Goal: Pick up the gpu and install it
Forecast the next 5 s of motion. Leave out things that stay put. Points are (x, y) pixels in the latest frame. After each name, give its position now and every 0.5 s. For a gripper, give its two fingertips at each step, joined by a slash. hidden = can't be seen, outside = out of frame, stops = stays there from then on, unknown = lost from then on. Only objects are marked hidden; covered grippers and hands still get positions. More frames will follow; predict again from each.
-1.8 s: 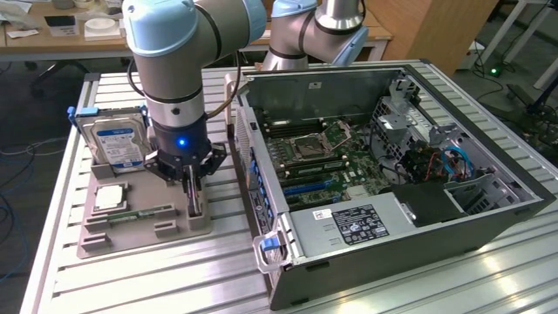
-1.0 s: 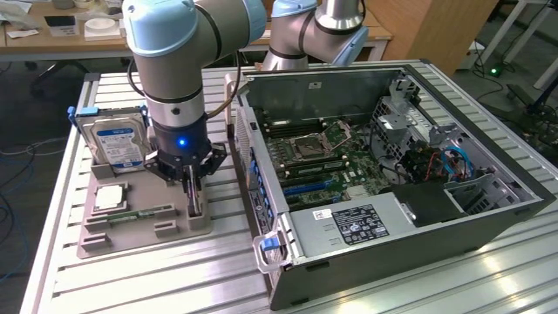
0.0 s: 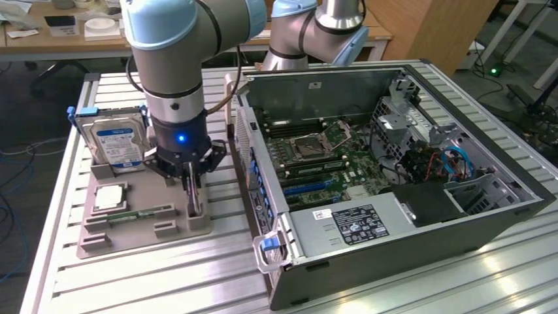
graphics card: (192, 183) (191, 181) (190, 177) (189, 172) (188, 166) (187, 162) (187, 159) (187, 159) (187, 157) (186, 155) (185, 153)
gripper: (197, 186)/(187, 187) (197, 183)/(186, 185) (196, 180)/(185, 181) (195, 174)/(184, 176) (194, 169)/(183, 170) (194, 164)/(182, 166) (194, 164)/(182, 165) (193, 163)/(182, 165) (193, 162)/(182, 163) (193, 159)/(181, 161) (193, 158)/(181, 159)

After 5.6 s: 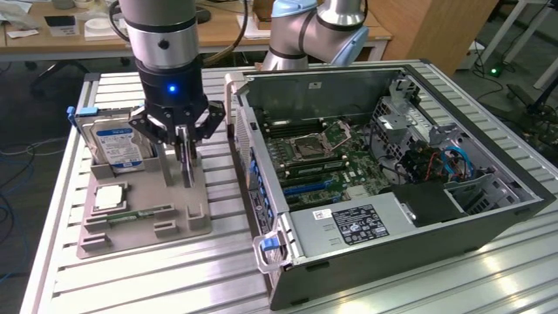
graphics card: (185, 151) (185, 148) (184, 146) (184, 143) (184, 140) (183, 137) (182, 133) (182, 129) (181, 126) (180, 121) (179, 117)
gripper: (192, 156)/(181, 157) (192, 154)/(180, 155) (192, 151)/(180, 153) (191, 148)/(179, 150) (191, 146)/(179, 147) (190, 143)/(178, 144) (190, 139)/(177, 140) (189, 136)/(177, 137) (189, 132)/(176, 134) (188, 127)/(175, 128) (187, 123)/(174, 125)

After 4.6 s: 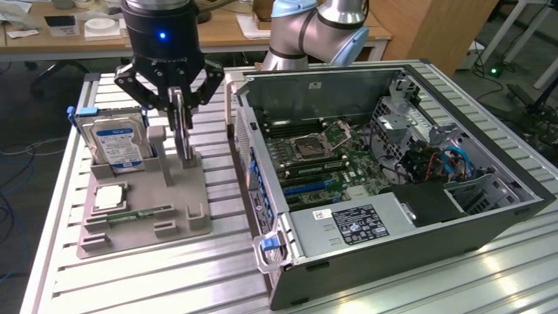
graphics card: (180, 120) (179, 116) (178, 112) (178, 107) (177, 102) (176, 97) (175, 92) (173, 86) (173, 80) (173, 76) (173, 75)
gripper: (188, 126)/(175, 128) (187, 123)/(174, 124) (186, 118)/(173, 120) (186, 114)/(172, 115) (185, 110)/(172, 111) (185, 105)/(171, 106) (184, 100)/(170, 102) (183, 95)/(169, 96) (182, 90)/(168, 91) (181, 85)/(167, 86) (181, 83)/(166, 84)

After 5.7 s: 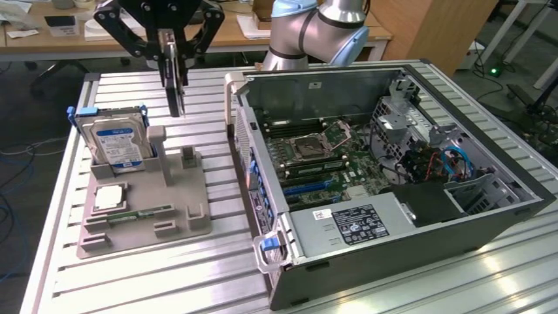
graphics card: (173, 72) (176, 72) (179, 72) (182, 72) (186, 72) (189, 72) (194, 72) (198, 72) (202, 72) (206, 72) (210, 72)
gripper: (182, 83)/(168, 84) (185, 83)/(170, 84) (188, 83)/(173, 84) (191, 83)/(177, 84) (194, 83)/(180, 84) (197, 83)/(183, 84) (201, 83)/(186, 83) (205, 82)/(191, 83) (209, 82)/(195, 83) (213, 82)/(199, 83) (216, 82)/(203, 83)

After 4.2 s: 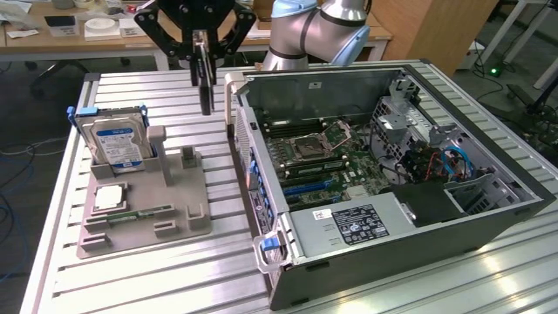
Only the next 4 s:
graphics card: (204, 72) (208, 72) (212, 72) (217, 72) (222, 72) (226, 72) (230, 72) (234, 72) (238, 72)
gripper: (210, 82)/(196, 83) (214, 82)/(200, 83) (218, 82)/(204, 83) (223, 82)/(209, 82) (228, 82)/(214, 82) (230, 81)/(217, 82) (234, 81)/(221, 82) (238, 81)/(225, 82) (242, 81)/(228, 82)

